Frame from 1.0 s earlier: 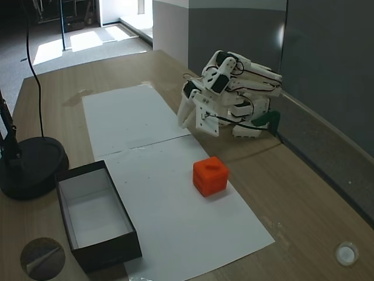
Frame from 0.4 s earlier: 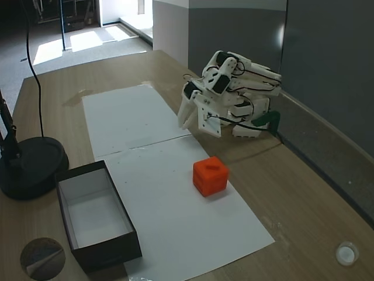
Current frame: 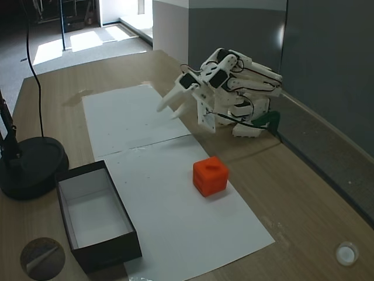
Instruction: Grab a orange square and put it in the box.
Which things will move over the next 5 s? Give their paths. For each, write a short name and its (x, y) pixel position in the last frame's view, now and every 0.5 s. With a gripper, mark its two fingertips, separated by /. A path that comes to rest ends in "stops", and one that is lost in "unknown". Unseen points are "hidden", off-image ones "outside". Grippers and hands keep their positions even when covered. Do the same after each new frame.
orange cube: (210, 176) (210, 176) (210, 176) (210, 176) (210, 176) (210, 177) (207, 163) (110, 101) (73, 110) (80, 153) (84, 164)
white robot gripper: (158, 111)/(171, 118) (165, 71)/(181, 97) (203, 125)/(213, 122) (206, 157)/(215, 144) (202, 181)/(212, 162) (201, 193)/(211, 172) (202, 177)/(210, 162) (95, 94)/(118, 113) (53, 96)/(86, 123) (59, 146)/(96, 161) (61, 160)/(100, 171)

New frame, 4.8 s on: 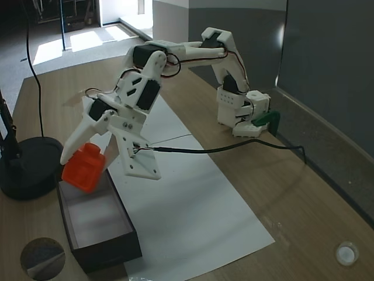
orange cube: (84, 167) (84, 160) (91, 187) (95, 207) stops
white robot gripper: (62, 163)/(100, 174) (60, 155)/(100, 167) (56, 145)/(102, 162) (77, 102)/(99, 113) (115, 60)/(119, 64) (152, 33)/(154, 36) (189, 5)/(190, 8) (160, 54)/(161, 58) (157, 104)/(160, 107) (178, 123)/(182, 126) (179, 124)/(183, 126)

